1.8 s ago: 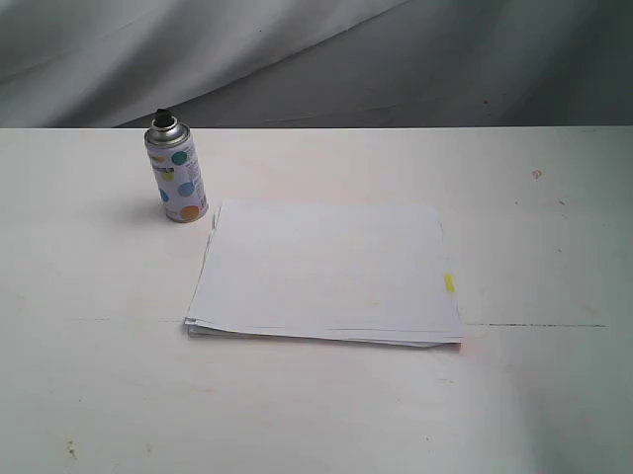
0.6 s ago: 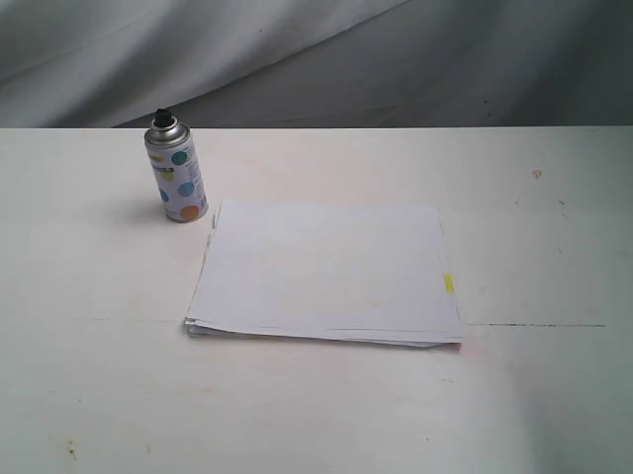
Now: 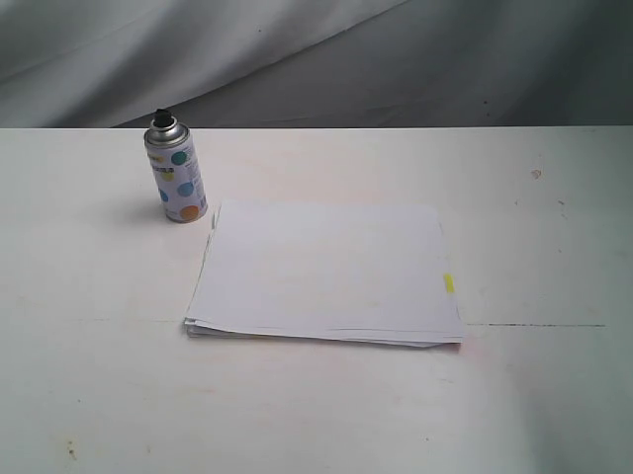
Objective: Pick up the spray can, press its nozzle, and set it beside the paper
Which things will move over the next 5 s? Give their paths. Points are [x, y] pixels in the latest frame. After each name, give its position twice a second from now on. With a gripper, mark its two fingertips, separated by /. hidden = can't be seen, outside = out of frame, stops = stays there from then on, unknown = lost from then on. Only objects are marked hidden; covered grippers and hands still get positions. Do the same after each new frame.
robot's left gripper: outside outside [151, 169]/[151, 169] [189, 204]/[189, 204] [189, 189]/[199, 191] [159, 189]/[224, 197] [143, 195]/[210, 200] [137, 193]/[204, 197] [140, 201]/[206, 205] [145, 170]/[208, 176] [167, 184]/[224, 191]

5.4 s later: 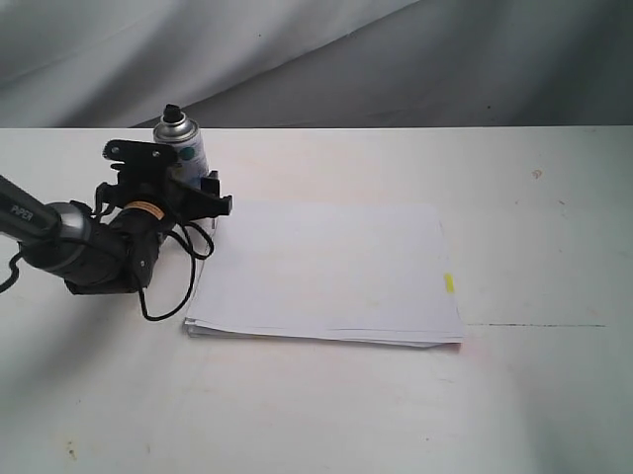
spray can with colored dots: [184, 166] [184, 164] [184, 162] [172, 96] [198, 122] [225, 148] [251, 174] [234, 176] stops
robot's left gripper: [160, 171]/[217, 176] [162, 157]/[217, 162] [171, 160]/[213, 165] [162, 104]/[209, 111] [203, 161]/[254, 174] [206, 187]/[247, 220] [243, 141]/[272, 191] [210, 150]/[242, 193] [209, 150]/[240, 192] [209, 150]/[240, 192] [214, 157]/[244, 200]

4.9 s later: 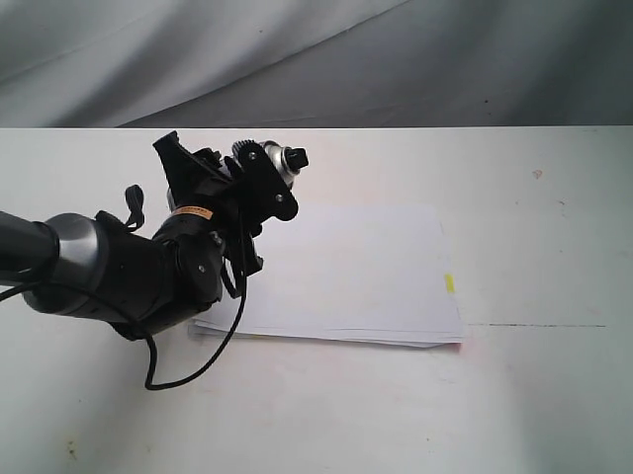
robot's right gripper: outside outside [468, 17]/[468, 17] [364, 142]/[364, 142] [322, 117]/[322, 117] [308, 159]/[308, 159] [310, 161]/[310, 161] [297, 160]/[297, 160] stops

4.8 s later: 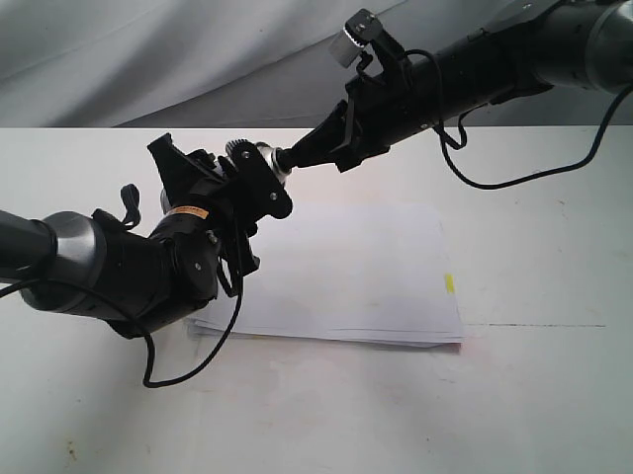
spray can with colored dots: [226, 177] [228, 177] [231, 175] [234, 173] [115, 67] [27, 56] [87, 113] [137, 161] [153, 181] [154, 185] [155, 189]
robot's left gripper: [212, 158]/[243, 200] [213, 157]/[244, 200] [220, 154]/[249, 198] [217, 151]/[248, 194] [85, 61]/[152, 75] [6, 59]/[71, 56] [83, 123]/[135, 115] [126, 166]/[173, 167] [147, 177]/[191, 179] [149, 183]/[193, 185] [150, 185]/[193, 186]
robot's right gripper: [292, 160]/[292, 160] [295, 159]/[295, 159] [313, 148]/[313, 148] [482, 67]/[482, 67] outside outside outside outside outside stops

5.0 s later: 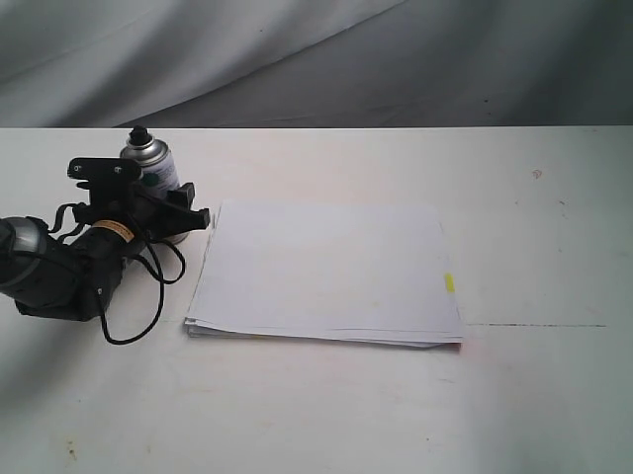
robot's left gripper: [150, 185]/[193, 186] [149, 189]/[192, 190] [135, 196]/[200, 200] [77, 62]/[153, 67] outside outside outside outside outside outside outside
robot's right gripper: outside outside outside outside outside [624, 135]/[624, 135] [588, 137]/[588, 137] [585, 137]/[585, 137] outside outside outside

